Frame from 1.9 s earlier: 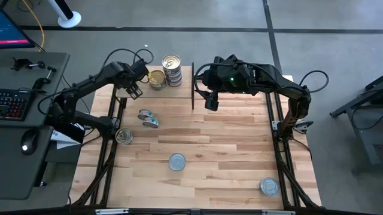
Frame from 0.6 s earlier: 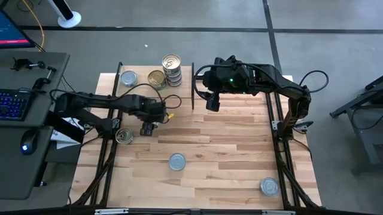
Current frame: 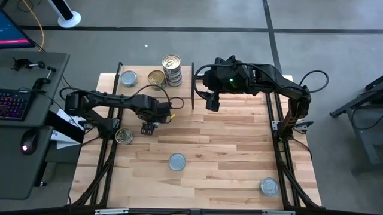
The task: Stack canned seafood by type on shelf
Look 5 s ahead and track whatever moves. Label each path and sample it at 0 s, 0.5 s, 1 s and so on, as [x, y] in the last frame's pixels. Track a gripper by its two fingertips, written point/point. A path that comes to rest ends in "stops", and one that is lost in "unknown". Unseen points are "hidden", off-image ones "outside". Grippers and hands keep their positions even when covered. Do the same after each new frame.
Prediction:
teal-labelled silver can: [151, 122] [155, 119] [142, 91] [126, 72] [123, 72] [126, 74] stops
robot's left gripper: [153, 116]/[151, 126] [156, 119]/[156, 123] [137, 73]/[141, 76] [119, 73]/[121, 71] [118, 78]/[118, 74] [120, 80]/[120, 76] [123, 82]/[121, 73] [126, 67]/[127, 61] [135, 48]/[135, 48] [137, 61]/[137, 61] [136, 66]/[136, 66]

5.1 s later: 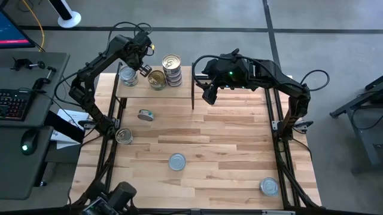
teal-labelled silver can: [145, 115] [145, 115] [145, 115] hidden hidden hidden hidden [139, 110] [129, 92] [120, 74] [119, 71]
robot's left gripper: [136, 67]/[136, 67] [136, 58]/[136, 58] [146, 106]/[146, 106] [147, 113]/[147, 118] [152, 109]/[149, 120] [150, 110]/[145, 120] [147, 114]/[143, 122] [146, 128]/[144, 132] [160, 125]/[161, 129] [123, 78]/[125, 76] [126, 77]/[124, 74]

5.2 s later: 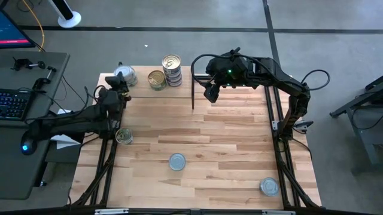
robot's left gripper: [124, 76]/[122, 73] [124, 75]/[123, 72] [125, 76]/[121, 68] [130, 77]/[125, 69] [125, 78]/[122, 70] [125, 79]/[124, 71] [118, 79]/[118, 70] [122, 81]/[123, 72] [119, 77]/[121, 68] [121, 77]/[123, 69] [135, 87]/[140, 86]

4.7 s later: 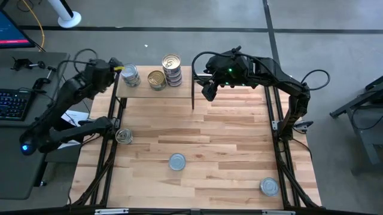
robot's left gripper: [115, 73]/[120, 66] [152, 109]/[157, 112] [163, 150]/[160, 160] [175, 153]/[172, 163] [166, 159]/[166, 160] [169, 158]/[169, 158] [170, 161]/[170, 161] [170, 160]/[170, 160] [171, 160]/[171, 160] stops
robot's right gripper: [198, 82]/[204, 73] [199, 83]/[205, 74] [213, 99]/[219, 90] [221, 150]/[223, 145] [205, 168]/[205, 168] [190, 165]/[190, 165] [186, 164]/[186, 164] [181, 166]/[181, 166] [179, 165]/[179, 165] [176, 158]/[176, 158] [175, 155]/[175, 155]

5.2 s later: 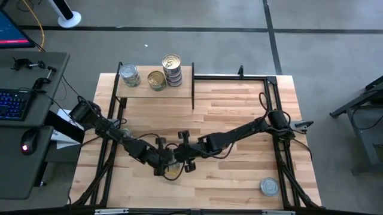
teal-labelled silver can: [175, 164] [177, 160] [177, 162] [177, 162] [177, 161] [177, 159] hidden hidden hidden hidden [167, 94]
robot's left gripper: [170, 158]/[170, 158] [155, 157]/[155, 157] [155, 155]/[155, 155] [170, 163]/[170, 163] [174, 159]/[174, 160] [175, 162]/[180, 170] [175, 153]/[184, 158] [174, 156]/[183, 160] [172, 159]/[181, 162] [173, 162]/[177, 163] [167, 116]/[171, 120]
robot's right gripper: [175, 151]/[175, 151] [177, 149]/[177, 148] [176, 161]/[171, 153] [200, 138]/[198, 130] [236, 143]/[240, 138] [240, 142]/[244, 135] stops

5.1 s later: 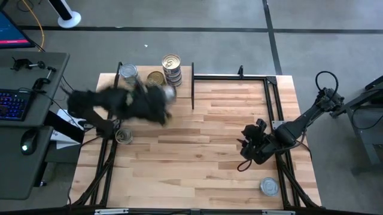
teal-labelled silver can: [167, 94] [151, 84] [135, 73] [128, 69] stops
robot's left gripper: [164, 98]/[168, 103] [138, 60]/[142, 64] [117, 70]/[121, 75] [118, 62]/[120, 67] [120, 70]/[122, 74] [120, 70]/[123, 74] [123, 72]/[124, 76] [120, 70]/[122, 75] [120, 68]/[122, 72] [123, 67]/[127, 74] [125, 68]/[128, 75]
robot's right gripper: [237, 139]/[241, 133] [228, 137]/[233, 133] [225, 138]/[230, 134] [223, 136]/[228, 131] [221, 138]/[226, 133] [218, 123]/[224, 119] stops

